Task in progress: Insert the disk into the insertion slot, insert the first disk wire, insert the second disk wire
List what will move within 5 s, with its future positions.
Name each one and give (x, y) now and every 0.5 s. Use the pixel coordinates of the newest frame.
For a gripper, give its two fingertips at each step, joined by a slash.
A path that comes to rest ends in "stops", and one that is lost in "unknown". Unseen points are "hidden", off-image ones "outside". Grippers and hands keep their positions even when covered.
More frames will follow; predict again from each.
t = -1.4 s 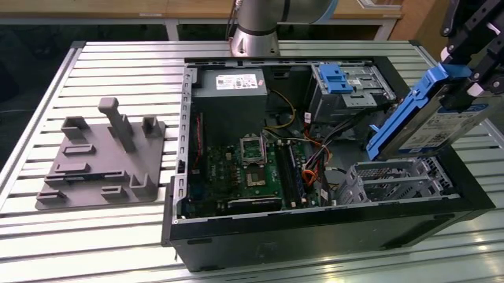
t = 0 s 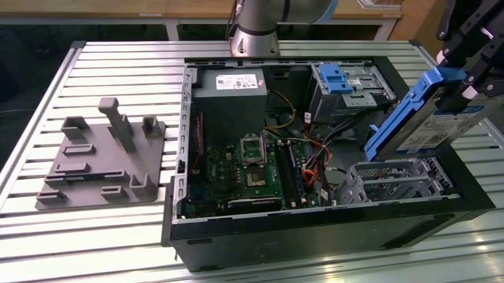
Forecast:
hard disk in blue caddy: (432, 116) (431, 118) (430, 119) (429, 120) (428, 122) (427, 123) (426, 124) (426, 126) (425, 127) stops
gripper: (432, 87)/(445, 104) (430, 89)/(443, 107) (429, 91)/(441, 108) (428, 93)/(440, 110) (427, 94)/(438, 112) (426, 96)/(438, 113) (426, 97)/(437, 115) (425, 99)/(437, 116) (425, 101)/(436, 118) (424, 102)/(436, 120) (423, 104)/(434, 122)

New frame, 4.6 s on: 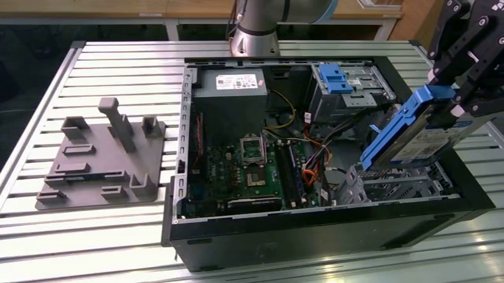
hard disk in blue caddy: (424, 128) (423, 130) (421, 131) (420, 132) (419, 134) (418, 135) (417, 137) (416, 138) (414, 140) (413, 142) (411, 144)
gripper: (424, 103)/(435, 120) (423, 105)/(434, 122) (422, 106)/(433, 124) (420, 108)/(431, 125) (419, 109)/(430, 127) (419, 111)/(429, 128) (418, 112)/(429, 130) (417, 114)/(427, 132) (415, 117)/(425, 134) (413, 119)/(424, 136) (412, 121)/(422, 139)

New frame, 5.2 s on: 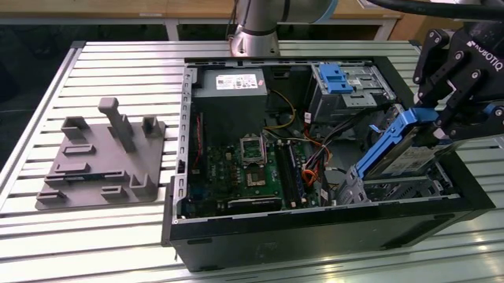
hard disk in blue caddy: (410, 145) (397, 156) (384, 167) (380, 178) (379, 182) stops
gripper: (411, 123)/(421, 140) (408, 127)/(418, 144) (405, 127)/(417, 149) (403, 123)/(420, 153) (403, 123)/(420, 153) (403, 123)/(420, 153) (403, 123)/(420, 153) (406, 122)/(422, 151) (407, 123)/(422, 152) (405, 123)/(420, 150) (402, 120)/(417, 145)

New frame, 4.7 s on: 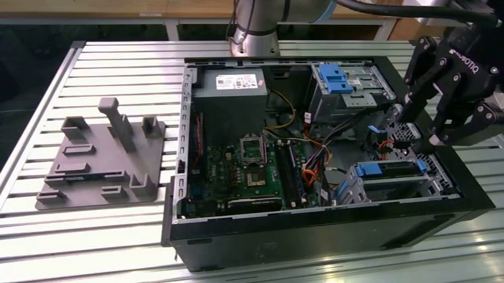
gripper: (404, 122)/(419, 149) (402, 119)/(418, 143) (411, 119)/(427, 143) (412, 119)/(428, 142) (409, 117)/(425, 139) (406, 119)/(421, 141) (406, 122)/(421, 144) (405, 126)/(420, 147) (400, 126)/(413, 146) (397, 129)/(410, 148) (397, 134)/(409, 151)

